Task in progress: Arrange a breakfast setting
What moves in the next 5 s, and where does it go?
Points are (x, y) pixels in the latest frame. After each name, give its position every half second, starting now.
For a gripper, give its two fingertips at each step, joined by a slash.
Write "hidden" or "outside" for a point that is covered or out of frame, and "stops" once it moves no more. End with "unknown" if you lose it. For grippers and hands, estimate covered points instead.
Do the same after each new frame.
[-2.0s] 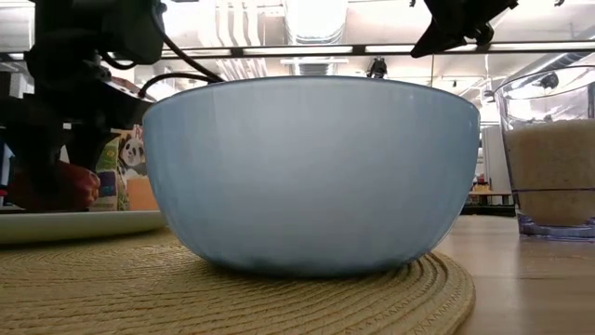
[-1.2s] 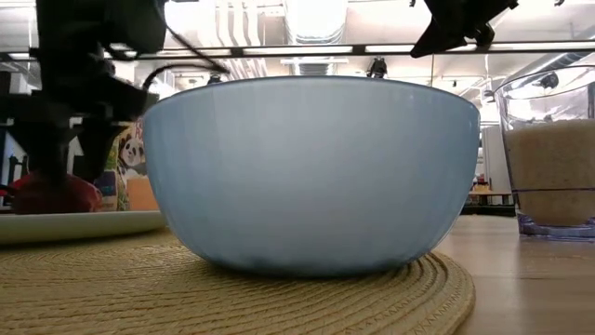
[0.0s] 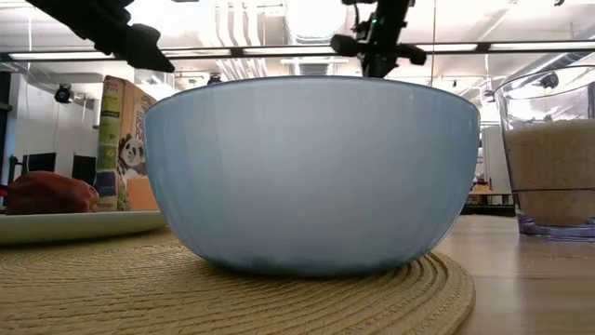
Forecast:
robot's right gripper: (375, 75)/(377, 75) (361, 89)/(364, 89) (360, 118)/(374, 117) (353, 103)/(367, 103) (348, 111)/(359, 112) (351, 112)/(353, 112) (353, 109)/(353, 109) (356, 98)/(357, 98) (347, 115)/(357, 115) (351, 116)/(352, 116) (358, 101)/(358, 101)

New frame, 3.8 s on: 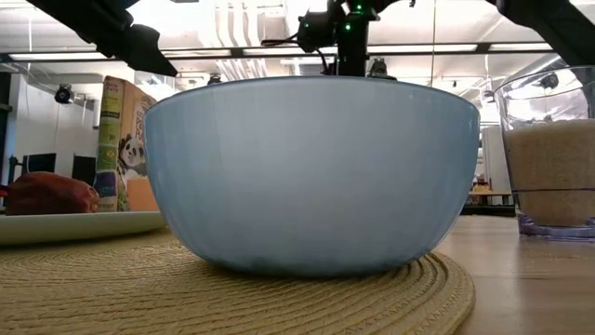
brown ring-shaped cookie: hidden hidden hidden hidden (303, 52) (170, 105) (133, 145) (124, 175) (115, 206) (113, 212) (113, 212)
robot's left gripper: (158, 62)/(175, 72) (158, 62)/(175, 72) (158, 62)/(175, 72) (157, 62)/(174, 72) (156, 49)/(174, 56) outside outside stops
robot's right gripper: (350, 109)/(357, 110) (348, 115)/(354, 116) (354, 110)/(355, 110) (362, 71)/(362, 71) (326, 7)/(326, 7) (179, 15)/(180, 15) (137, 70)/(137, 70) (129, 70)/(136, 69) (132, 54)/(148, 53) (235, 35)/(245, 37) outside

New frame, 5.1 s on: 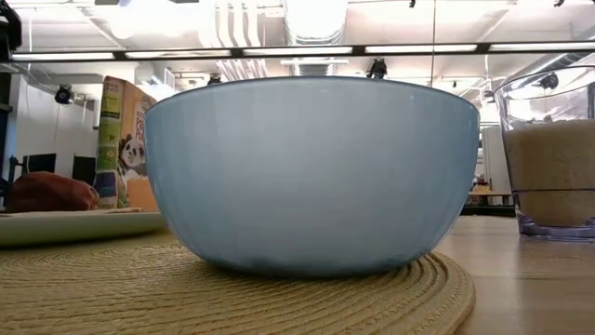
robot's right gripper: outside (346, 13)/(348, 14) (368, 47)/(370, 49) (341, 67)/(353, 75) (326, 88)/(340, 91) (330, 89)/(334, 90) (334, 90)/(336, 91) (335, 88)/(336, 89) (337, 79)/(339, 79) (341, 70)/(342, 70) (343, 66)/(345, 67)

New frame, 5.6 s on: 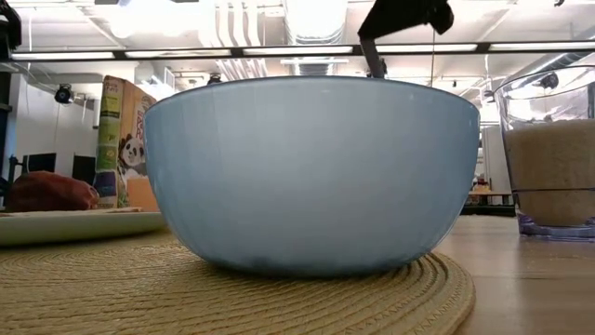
purple spoon: (384, 95) (300, 43) (224, 66) (175, 122) (175, 151) (198, 206) (212, 244) stops
robot's left gripper: outside outside outside outside outside outside outside outside outside (106, 21)/outside (112, 27)/(106, 23)
robot's right gripper: (361, 26)/(363, 27) outside outside (163, 14)/(166, 14) (150, 34)/(153, 34) (147, 43)/(159, 45) (159, 31)/(172, 34) (200, 11)/(207, 15) outside outside outside

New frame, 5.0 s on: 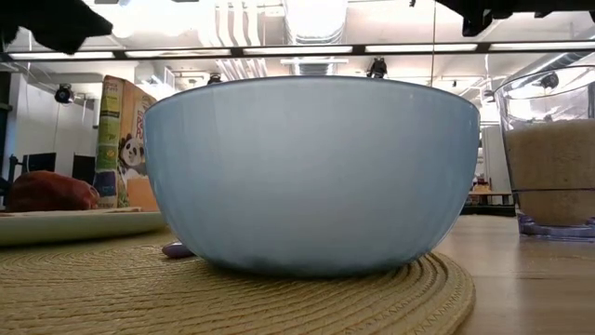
robot's left gripper: (112, 27)/(106, 23) (131, 56)/(131, 56) (130, 49)/(130, 49) (137, 67)/(137, 67) (137, 73)/(137, 73) (138, 75)/(138, 75) (138, 76)/(138, 76) (142, 86)/(142, 86) stops
robot's right gripper: outside outside (447, 2)/(445, 5) (464, 26)/(462, 29) (472, 44)/(471, 46) (463, 66)/(463, 67) (461, 75)/(460, 76) (459, 85)/(459, 86) (459, 90)/(459, 91) stops

